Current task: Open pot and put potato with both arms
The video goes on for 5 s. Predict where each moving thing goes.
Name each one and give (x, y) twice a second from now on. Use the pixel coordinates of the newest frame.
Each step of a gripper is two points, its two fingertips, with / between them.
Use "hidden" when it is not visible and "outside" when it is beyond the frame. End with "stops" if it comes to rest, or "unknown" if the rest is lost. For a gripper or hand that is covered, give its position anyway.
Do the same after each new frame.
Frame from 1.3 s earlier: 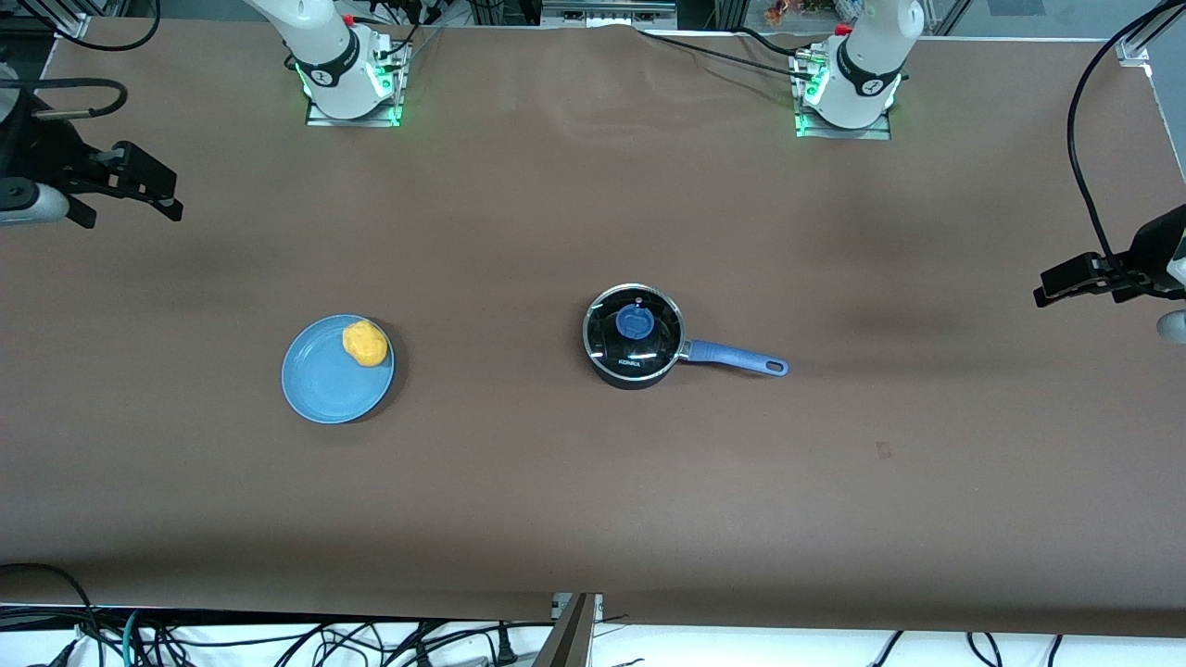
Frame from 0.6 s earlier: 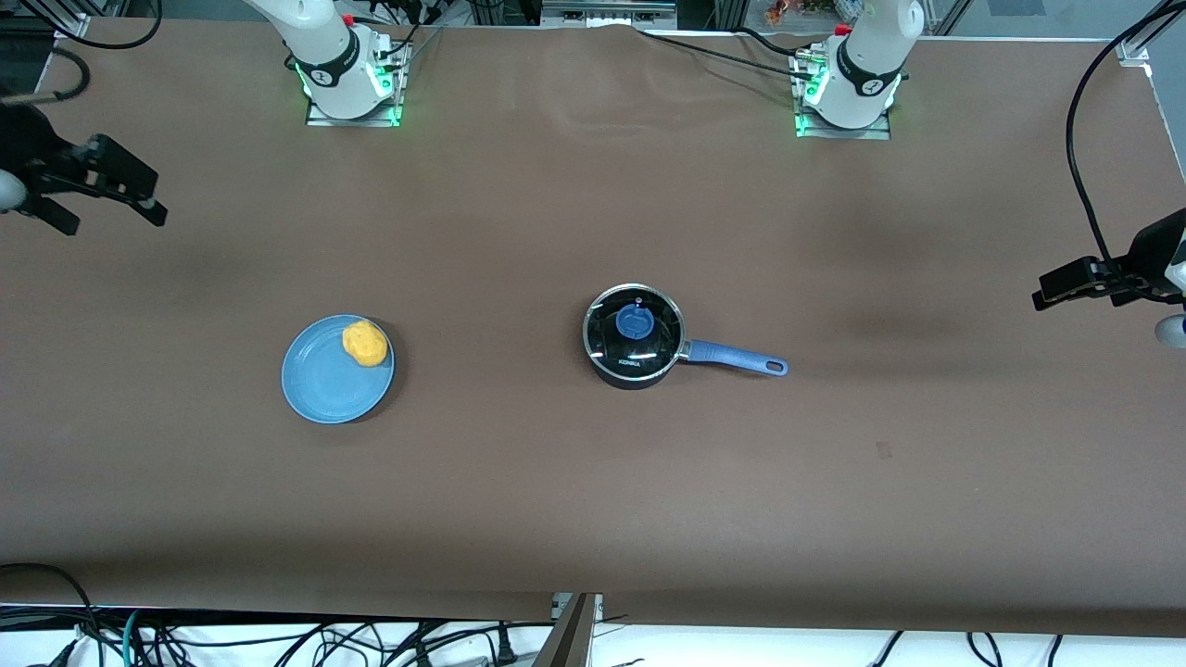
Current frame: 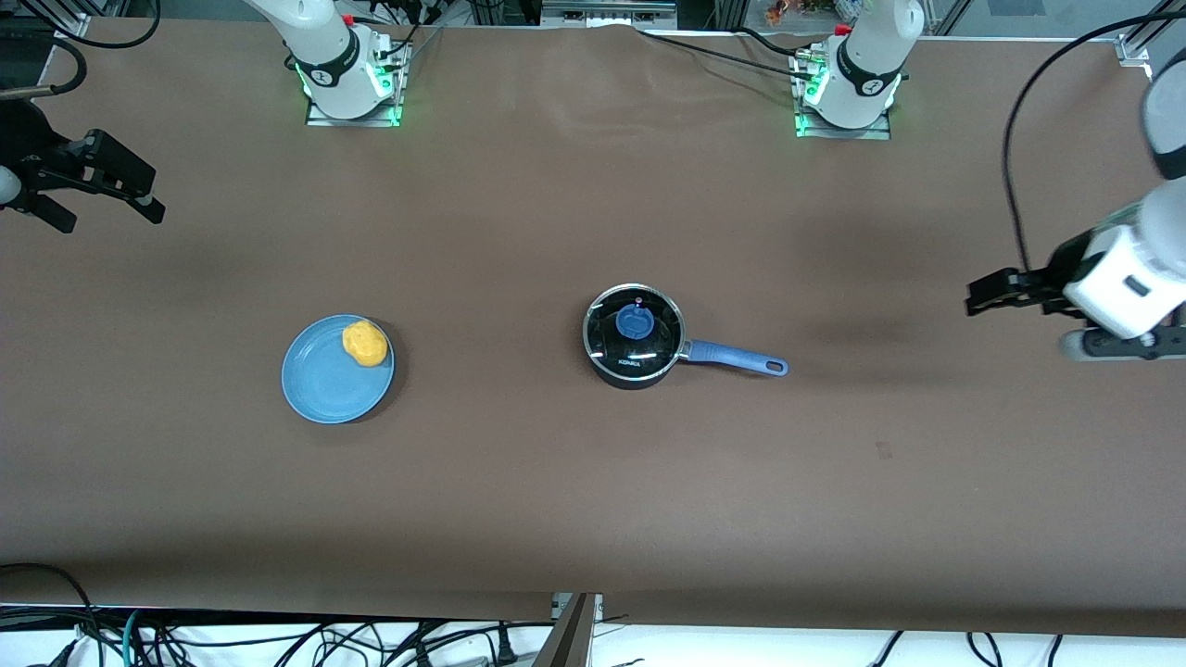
yellow potato: (365, 343) (365, 343) (365, 343) (365, 343) (365, 343) (365, 343) (365, 343) (365, 343) (365, 343) (376, 342) (394, 342)
robot's left gripper: (969, 308)/(1039, 306) (767, 355)/(828, 344) (654, 374)/(709, 364) (611, 349)/(667, 348) (608, 322)/(661, 330) (608, 313)/(659, 325) (608, 311)/(657, 325) (617, 316)/(652, 326) (611, 314)/(657, 328) (611, 320)/(658, 335) (617, 326)/(651, 337)
robot's right gripper: (76, 226)/(157, 218) (133, 265)/(206, 256) (140, 282)/(213, 273) (144, 285)/(215, 277) (257, 343)/(315, 334) (328, 367)/(377, 346) (336, 362)/(380, 338) (346, 355)/(380, 337) (348, 354)/(377, 340) (346, 352)/(376, 341) (383, 346)/(414, 341)

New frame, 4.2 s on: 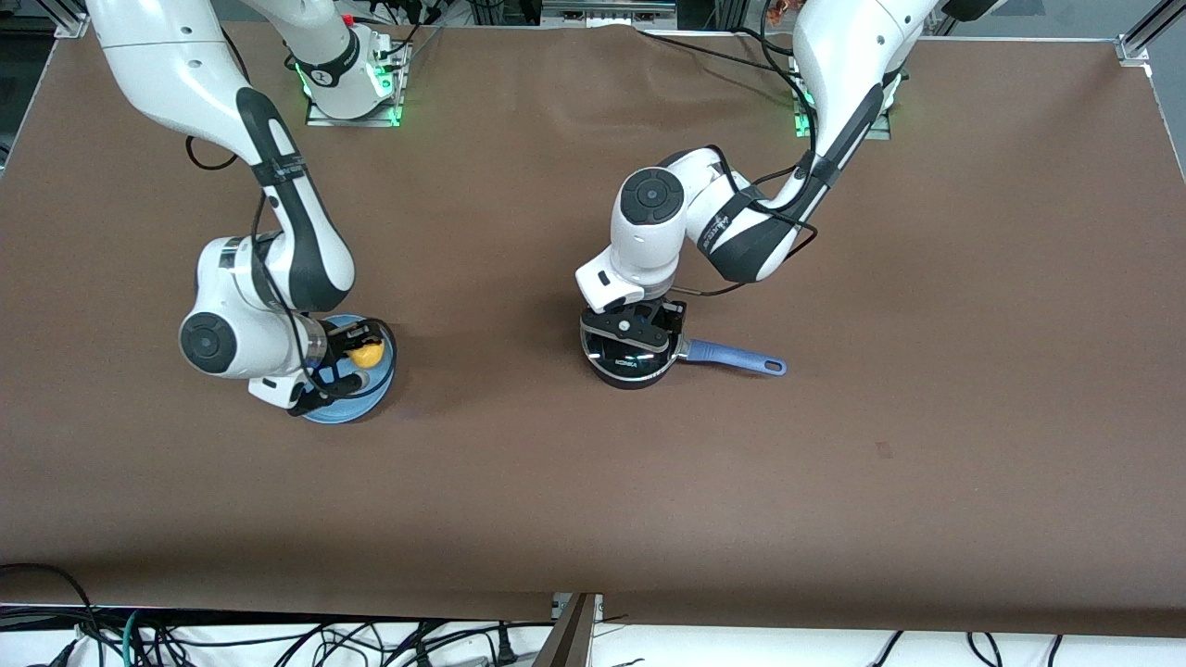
yellow potato: (365, 343) (383, 342) (400, 341) (449, 342) (519, 344) (589, 346) (644, 344) (662, 347) stops
glass lid with blue knob: (632, 332) (637, 336) (641, 341) (712, 352) (829, 367) (946, 382) (968, 384) stops
robot's left gripper: (611, 316)/(660, 331) (613, 322)/(656, 336) (621, 328)/(655, 340) (638, 337)/(675, 348) (755, 371)/(797, 373) (955, 392)/(994, 389) (964, 391)/(998, 384) (959, 390)/(993, 381) (989, 390)/(1041, 379) (1062, 316)/(1125, 304) (1020, 286)/(1093, 275)
robot's right gripper: (346, 353)/(375, 340) (357, 350)/(387, 342) (387, 346)/(418, 341) (405, 338)/(436, 336) (451, 332)/(479, 336) (562, 338)/(586, 351) (600, 340)/(632, 360) (580, 349)/(613, 370) (481, 344)/(523, 359) (294, 275)/(350, 275) (115, 201)/(190, 194)

